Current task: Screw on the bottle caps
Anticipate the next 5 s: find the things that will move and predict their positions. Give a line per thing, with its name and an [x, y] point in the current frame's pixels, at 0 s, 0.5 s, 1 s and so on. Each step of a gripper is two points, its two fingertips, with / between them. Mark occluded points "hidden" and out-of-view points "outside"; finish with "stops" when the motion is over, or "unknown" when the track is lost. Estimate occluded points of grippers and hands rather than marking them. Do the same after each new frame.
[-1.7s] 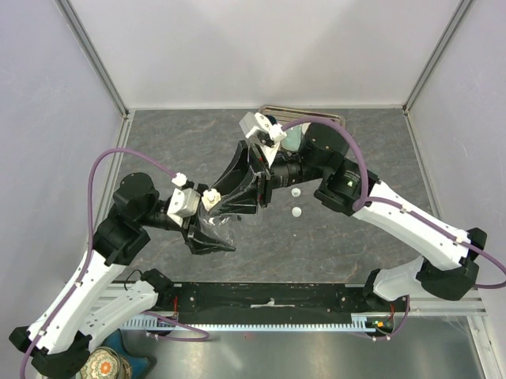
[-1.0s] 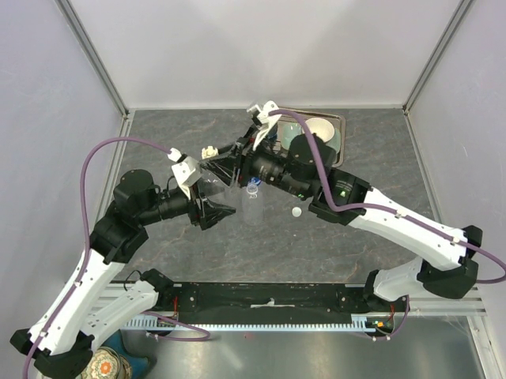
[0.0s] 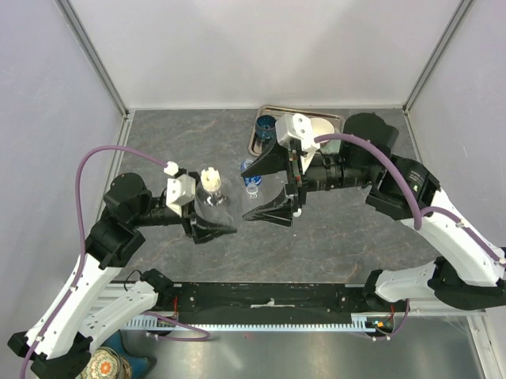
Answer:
clear bottle with cream cap: [215, 201] [214, 218] [214, 226] [215, 214] [216, 200] [214, 183] [210, 179] [210, 187] [215, 220] [214, 228] [215, 225]
robot's left gripper: [236, 202]/[237, 228] [238, 235]/[226, 262] [239, 230]/[230, 257] [240, 221]/[234, 247] [238, 212]/[236, 237] [225, 191]/[235, 211] [211, 181]/[226, 197] [214, 174]/[228, 193] [238, 232]/[228, 258] [239, 233]/[228, 258] [240, 227]/[231, 253]
robot's right gripper: [244, 213]/[242, 174] [227, 213]/[214, 183] [218, 207]/[205, 184] [212, 206]/[204, 191] [209, 192]/[206, 180] [208, 164]/[214, 155] [200, 151]/[213, 146] [214, 150]/[242, 129] [230, 199]/[225, 166] [225, 209]/[212, 182] [212, 214]/[202, 194]

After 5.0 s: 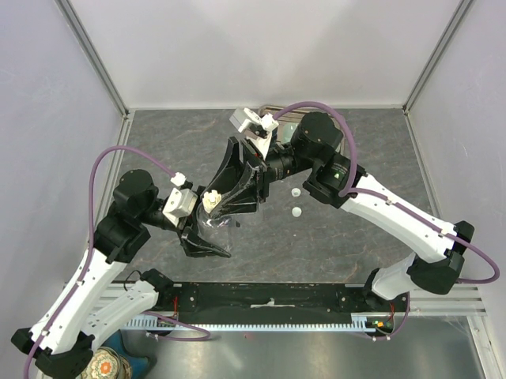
clear bottle with cream cap: [215, 224] [216, 219] [214, 192] [209, 175] [209, 186] [213, 218] [214, 221] [216, 215] [215, 209] [213, 186] [211, 180]
robot's left gripper: [240, 226]/[232, 252] [238, 220]/[233, 246] [231, 197]/[236, 219] [215, 182]/[229, 198] [220, 182]/[232, 202] [238, 221]/[231, 248] [238, 224]/[230, 250] [239, 216]/[234, 242] [237, 212]/[235, 238] [228, 191]/[236, 212] [222, 185]/[233, 204]
robot's right gripper: [210, 213]/[202, 197] [208, 204]/[204, 191] [207, 171]/[211, 161] [193, 152]/[215, 143] [219, 178]/[234, 150] [240, 213]/[230, 175] [225, 204]/[212, 177] [213, 204]/[205, 186] [208, 193]/[204, 180] [210, 163]/[214, 154] [208, 164]/[218, 152]

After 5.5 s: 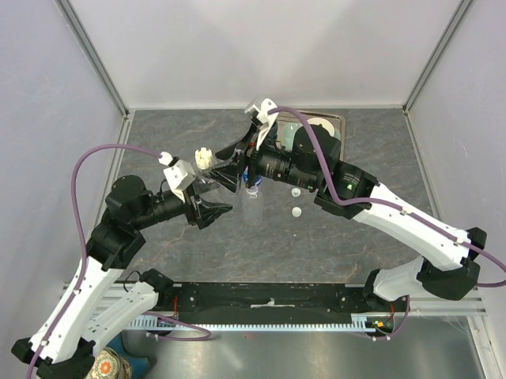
clear bottle with cream cap: [209, 183] [210, 186] [211, 193] [211, 200] [209, 190] [200, 148] [191, 125] [195, 116] [204, 122] [200, 127] [196, 131]
robot's left gripper: [221, 185]/[232, 205] [222, 192]/[232, 211] [216, 178]/[232, 205] [218, 180]/[230, 202] [212, 169]/[227, 190] [189, 130]/[208, 139] [185, 118]/[203, 122] [189, 101]/[207, 104] [201, 107]/[219, 110] [199, 107]/[217, 110] [191, 111]/[209, 113]
robot's right gripper: [205, 169]/[218, 153] [198, 171]/[204, 160] [199, 184]/[205, 174] [200, 184]/[207, 174] [214, 175]/[231, 149] [241, 170]/[262, 144] [240, 172]/[262, 148] [248, 158]/[272, 138] [250, 156]/[274, 136] [253, 153]/[277, 135] [255, 155]/[278, 137]

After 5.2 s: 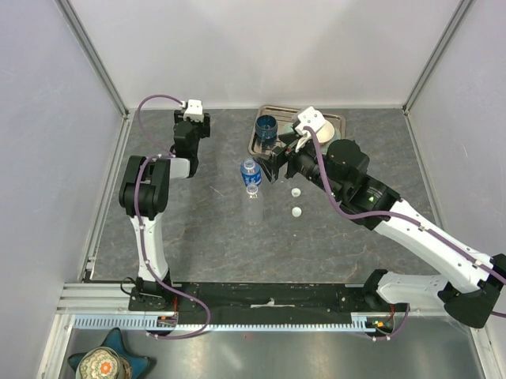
robot's left gripper: [187, 116]/[205, 118] [186, 118]/[206, 120] [185, 120]/[208, 122] [180, 113]/[205, 116] [197, 107]/[223, 121] [296, 167]/[301, 191] [300, 205]/[301, 210] [300, 202]/[301, 205] [294, 206]/[296, 209] [296, 194]/[298, 198] [294, 200]/[296, 205]
robot's right gripper: [256, 155]/[280, 136] [256, 158]/[279, 139] [255, 160]/[279, 141] [258, 161]/[282, 141] [283, 146]/[312, 131] [366, 124]/[397, 126] [347, 127]/[379, 129] [344, 130]/[375, 132] [342, 131]/[372, 133] stops

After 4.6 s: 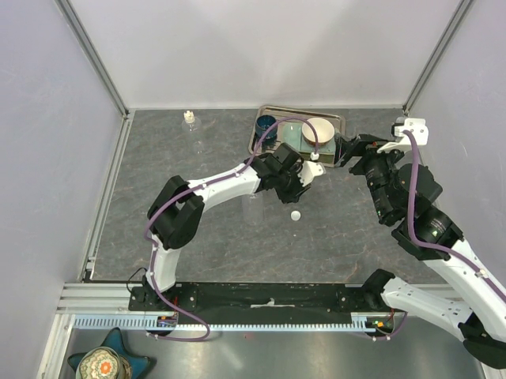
white bottle cap: [296, 216] [296, 216] [296, 216] [296, 216] [299, 213] [302, 188] [254, 153] [251, 144] stops
robot's left gripper: [295, 197]/[297, 202] [294, 203]/[296, 207] [295, 209]/[296, 213] [294, 213]/[295, 216] [297, 215]/[297, 215] [309, 182]/[309, 182] [253, 148]/[253, 148] [251, 141]/[251, 141] [253, 137]/[253, 137] [254, 140]/[254, 140] [254, 142]/[254, 142]
robot's right gripper: [338, 134]/[368, 135] [340, 134]/[369, 135] [340, 134]/[369, 135] [342, 135]/[371, 136] [344, 136]/[373, 137] [332, 124]/[363, 121] [285, 136]/[312, 115] [282, 163]/[299, 124] [255, 168]/[269, 131] [246, 157]/[259, 130] [246, 153]/[259, 130]

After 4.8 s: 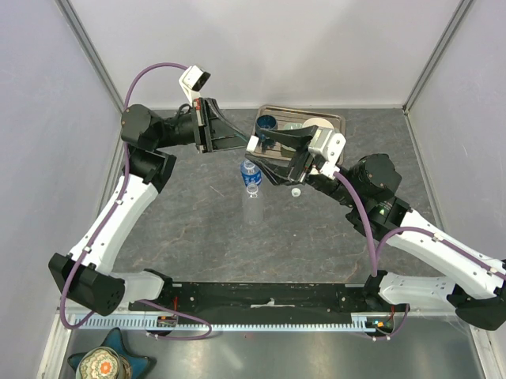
white bottle cap: [252, 144] [250, 146] [250, 147] [251, 147] [275, 147] [286, 147] [285, 146] [284, 148] [288, 147] [294, 145] [290, 148]
clear uncapped bottle: [252, 206] [252, 206] [252, 206] [252, 206] [252, 206] [252, 206] [252, 206] [253, 206] [248, 222] [242, 242] [239, 248]
robot's left gripper: [255, 141]/[255, 141] [253, 143]/[253, 143] [253, 144]/[253, 144] [253, 145]/[252, 146] [242, 155]/[245, 163] [237, 190]/[244, 207] [244, 181]/[252, 198] [254, 184]/[261, 200] [268, 193]/[271, 203] [281, 235]/[282, 244] [278, 247]/[279, 255]
robot's right gripper: [247, 153]/[260, 129] [244, 152]/[254, 134] [246, 153]/[257, 133] [247, 152]/[253, 140] [270, 153]/[277, 141] [281, 152]/[288, 140] [280, 151]/[288, 140] [280, 152]/[288, 141] [283, 152]/[291, 142] [289, 150]/[297, 140] [292, 149]/[300, 140]

